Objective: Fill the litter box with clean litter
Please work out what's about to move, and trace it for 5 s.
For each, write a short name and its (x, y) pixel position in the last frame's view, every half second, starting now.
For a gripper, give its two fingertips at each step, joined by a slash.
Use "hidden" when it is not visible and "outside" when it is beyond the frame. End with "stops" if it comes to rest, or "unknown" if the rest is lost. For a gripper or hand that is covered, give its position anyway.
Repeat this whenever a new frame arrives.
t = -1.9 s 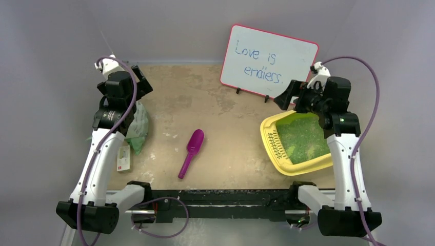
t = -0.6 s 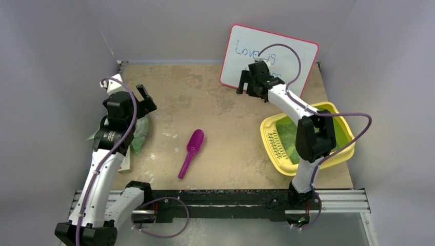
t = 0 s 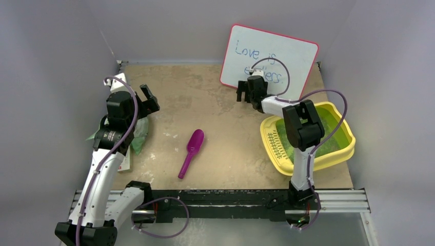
yellow and green litter box: (307, 138) (307, 138) (307, 138) (307, 138) (307, 138) (299, 136) (277, 128) (258, 119) (258, 120) (260, 120) (262, 120)
robot's left gripper: (134, 106)/(155, 98) (133, 104)/(155, 97) (136, 105)/(158, 99) (146, 109)/(166, 102) (153, 109)/(173, 104) (155, 108)/(174, 104) (154, 110)/(174, 106) (155, 111)/(174, 107) (184, 114)/(201, 112) (206, 122)/(222, 123) (217, 122)/(231, 123)
robot's right gripper: (241, 95)/(258, 95) (257, 93)/(274, 95) (260, 93)/(276, 96) (258, 83)/(276, 85) (264, 124)/(281, 130) (254, 122)/(270, 128) (232, 114)/(247, 117) (210, 114)/(225, 115) (230, 106)/(248, 108) (267, 117)/(286, 121) (275, 121)/(296, 124)

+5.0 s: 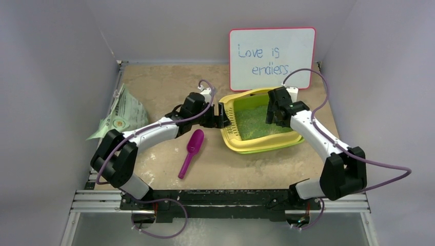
yellow and green litter box: (262, 120) (263, 120) (263, 120) (264, 120) (265, 120) (266, 120) (266, 120) (269, 122) stops
robot's left gripper: (217, 122)/(231, 123) (218, 124)/(231, 126) (219, 126)/(231, 128) (220, 127)/(233, 130) (218, 122)/(233, 125) (210, 106)/(226, 104) (225, 112)/(235, 111) (229, 115)/(237, 115) (230, 119)/(239, 120) (230, 118)/(239, 119) (216, 116)/(228, 116)
robot's right gripper: (275, 121)/(295, 124) (285, 111)/(307, 114) (293, 117)/(314, 117) (301, 117)/(323, 117) (305, 120)/(327, 122) (306, 124)/(328, 127) (305, 125)/(327, 127) (305, 125)/(327, 127) (304, 124)/(326, 126) (272, 113)/(292, 113) (238, 130)/(252, 125)

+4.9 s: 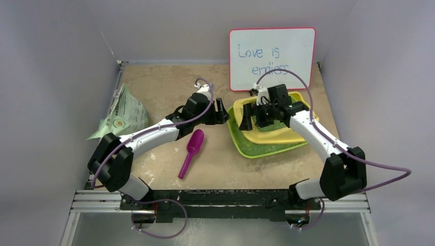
robot's left gripper: (218, 117)/(230, 117) (213, 116)/(225, 115) (217, 119)/(229, 118) (220, 119)/(231, 119) (220, 120)/(232, 119) (221, 118)/(233, 117) (222, 117)/(234, 116) (223, 119)/(234, 118) (221, 120)/(234, 118) (213, 115)/(227, 114) (210, 110)/(225, 109)
robot's right gripper: (240, 128)/(255, 124) (238, 142)/(251, 138) (234, 144)/(246, 140) (240, 139)/(257, 134) (237, 142)/(252, 137) (237, 150)/(251, 145) (235, 152)/(250, 148) (232, 155)/(248, 151) (234, 152)/(252, 148) stops

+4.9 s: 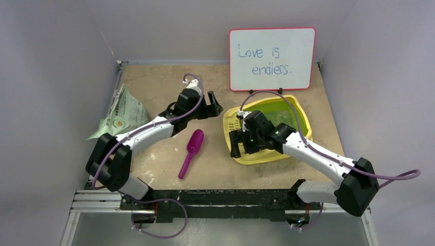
yellow and green litter box: (267, 129) (267, 129) (268, 129) (269, 129) (269, 129) (269, 127) (270, 123) (273, 122) (275, 123) stops
robot's left gripper: (207, 111)/(222, 109) (224, 107)/(238, 109) (235, 108)/(246, 113) (238, 110)/(248, 116) (238, 110)/(248, 117) (239, 110)/(248, 117) (238, 111)/(248, 118) (241, 115)/(251, 121) (241, 118)/(252, 123) (241, 119)/(253, 126) (235, 123)/(249, 131)
robot's right gripper: (232, 155)/(249, 149) (257, 140)/(279, 141) (286, 151)/(305, 163) (280, 150)/(298, 162) (272, 146)/(288, 158) (271, 143)/(286, 155) (270, 140)/(287, 149) (279, 135)/(297, 144) (284, 133)/(302, 143) (290, 124)/(308, 135) (276, 120)/(294, 126)

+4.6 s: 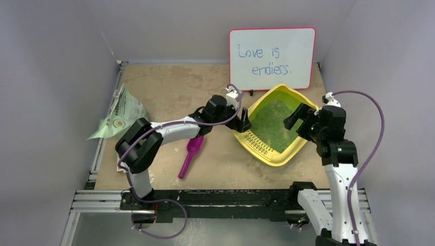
green litter bag: (126, 120) (126, 120) (126, 120) (126, 120) (126, 120) (126, 120) (129, 120) (134, 120) (138, 120) stops
robot's left gripper: (241, 121)/(253, 128) (229, 118)/(243, 125) (141, 93)/(165, 87) (86, 113)/(108, 99) (94, 128)/(116, 116) (96, 131)/(114, 120) (115, 122)/(117, 121) (129, 117)/(129, 117) (133, 116)/(133, 115) stops
robot's right gripper: (285, 121)/(304, 130) (275, 118)/(292, 123) (262, 111)/(279, 111) (253, 108)/(269, 106) (252, 109)/(267, 104) (251, 110)/(267, 105) (252, 111)/(267, 106) (251, 111)/(266, 106) (246, 111)/(260, 106) (204, 120)/(216, 114) (158, 125)/(171, 120)

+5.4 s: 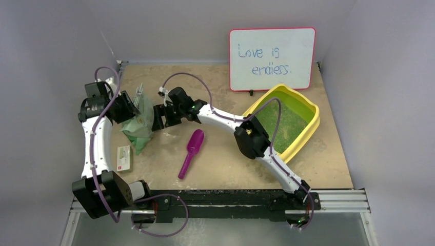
green litter bag: (139, 120) (139, 120) (149, 121) (163, 122) (190, 123) (187, 125) (186, 126) (186, 126) (186, 127) (188, 125) (191, 123)
robot's left gripper: (132, 116)/(139, 112) (137, 120)/(145, 118) (140, 118)/(141, 118) (175, 108)/(176, 108) (208, 110)/(208, 110) (188, 115)/(188, 115) (185, 118)/(186, 118) (186, 118)/(187, 119) (186, 119)/(187, 119) (183, 119)/(184, 119) (181, 116)/(182, 116)
robot's right gripper: (153, 130)/(164, 126) (148, 128)/(158, 125) (161, 134)/(173, 130) (204, 95)/(220, 92) (240, 97)/(258, 98) (221, 109)/(231, 97) (202, 102)/(201, 85) (194, 101)/(188, 85) (192, 107)/(187, 99) (198, 105)/(198, 105) (205, 107)/(205, 107)

